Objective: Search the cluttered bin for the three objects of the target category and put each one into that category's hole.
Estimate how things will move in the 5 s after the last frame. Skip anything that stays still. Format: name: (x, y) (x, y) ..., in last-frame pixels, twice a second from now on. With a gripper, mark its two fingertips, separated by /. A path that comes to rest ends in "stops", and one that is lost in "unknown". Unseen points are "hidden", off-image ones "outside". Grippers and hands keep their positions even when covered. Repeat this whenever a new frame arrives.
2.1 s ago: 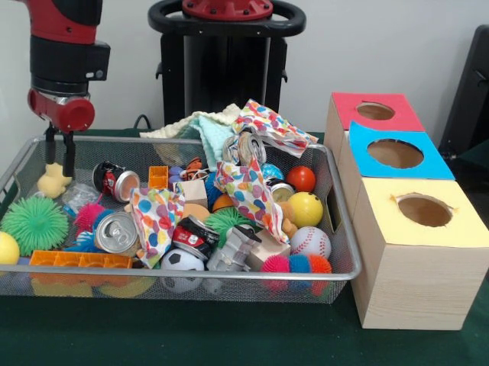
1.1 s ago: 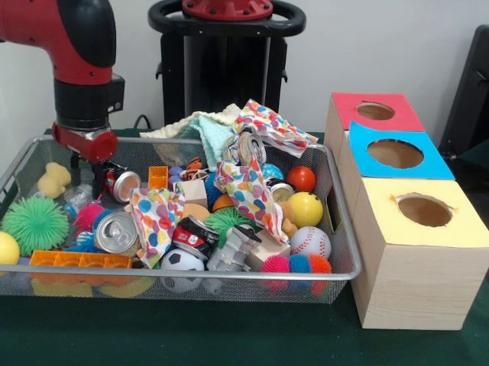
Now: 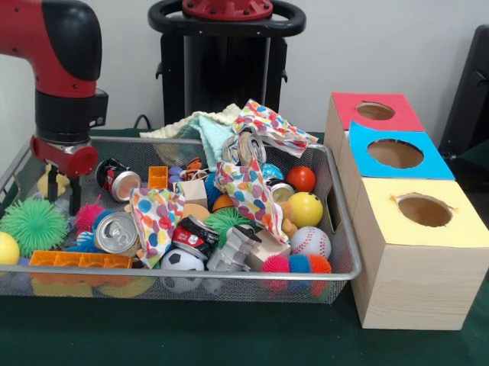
crushed clear plastic bottle: (59, 208) (53, 212) (53, 212) (55, 210) (61, 201) (67, 189) (69, 177) (61, 167) (60, 153) (70, 139) (111, 133)
gripper: (69, 212)/(52, 202) (62, 213)/(50, 207) (62, 213)/(50, 207) (62, 209)/(51, 202) (72, 193)/(64, 188) (77, 179)/(69, 175) (79, 169)/(71, 165) (71, 158)/(62, 154) (71, 143)/(62, 139) (81, 127)/(72, 124) (121, 124)/(110, 121)

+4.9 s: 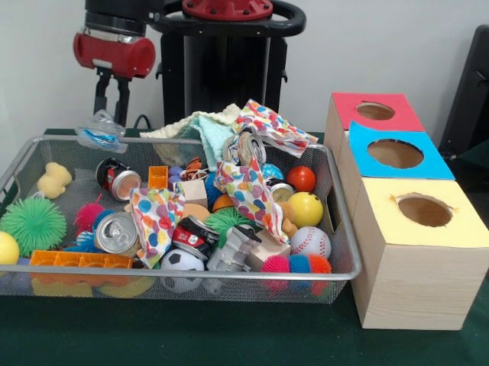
crushed clear plastic bottle: (101, 133) (153, 133) (191, 121) (206, 102) (240, 92) (267, 87) (279, 91) (295, 102) (305, 115) (288, 160) (275, 182)
gripper: (112, 124)/(101, 121) (165, 125)/(153, 122) (201, 114)/(189, 112) (208, 92)/(195, 90) (245, 84)/(232, 82) (276, 79)/(263, 78) (282, 83)/(269, 81) (297, 95)/(285, 93) (309, 97)/(298, 95) (291, 81)/(291, 81) (300, 61)/(300, 61)

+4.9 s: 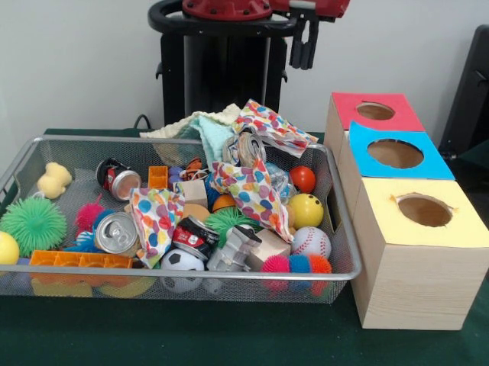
gripper: (297, 63)/(297, 63) (292, 61)/(292, 61) (246, 78)/(246, 78) (243, 90)/(243, 90) (252, 96)/(252, 96) (260, 107)/(260, 107) (279, 121)/(254, 115) (276, 141)/(252, 135) (268, 160)/(245, 154) (270, 157)/(247, 151) (279, 154)/(255, 149)

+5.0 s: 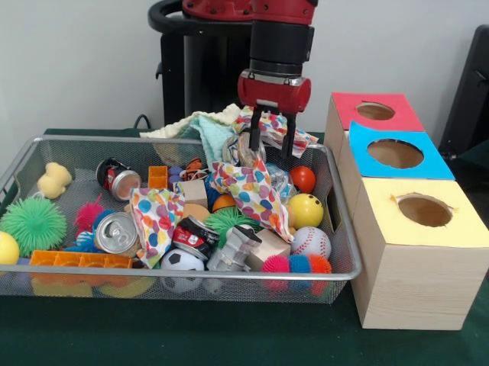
crushed clear plastic bottle: (275, 182) (275, 182) (274, 184) (272, 189) hidden hidden hidden hidden hidden hidden (245, 188)
polka-dot paper wrapper: (254, 194) (254, 194) (254, 194) (254, 193) (254, 194) (254, 194) (256, 192) (253, 192) (250, 194) (247, 197) (243, 206)
gripper: (277, 153)/(253, 148) (283, 159)/(260, 154) (283, 172)/(261, 167) (281, 182)/(258, 177) (279, 188)/(256, 183) (278, 188)/(255, 183) (277, 191)/(254, 186) (276, 202)/(254, 197) (264, 201)/(264, 201) (262, 200)/(262, 200) (243, 174)/(243, 174)

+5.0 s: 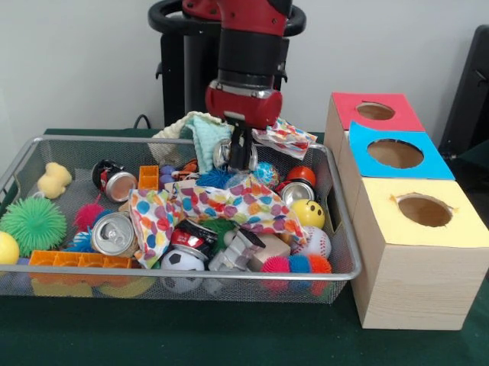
crushed clear plastic bottle: (245, 188) (261, 191) stops
gripper: (232, 164)/(232, 164) (209, 145)/(209, 145) (223, 154)/(223, 154) (259, 170)/(254, 169) (263, 176)/(239, 170) (243, 179)/(220, 173) (245, 179)/(222, 172) (248, 171)/(225, 165) (253, 169)/(230, 163) (271, 176)/(248, 170) (275, 180)/(253, 174)

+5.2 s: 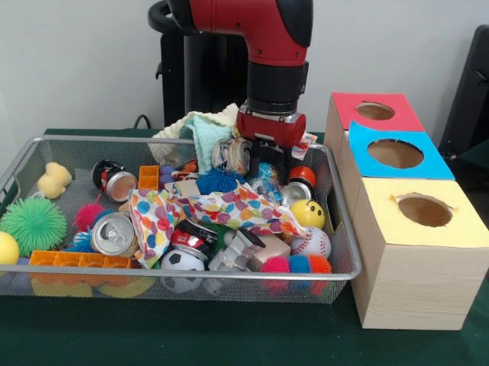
crushed clear plastic bottle: (264, 193) (268, 196) (272, 197) (267, 200) (266, 201) (266, 201) (265, 202) (265, 203) (265, 199) (255, 186) (256, 173)
gripper: (276, 181)/(254, 175) (278, 186)/(256, 181) (284, 188)/(261, 183) (273, 193)/(251, 187) (276, 202)/(253, 196) (275, 204)/(253, 197) (272, 205)/(252, 200) (258, 207)/(251, 205) (254, 202)/(249, 200) (240, 182)/(235, 181) (241, 161)/(236, 159)

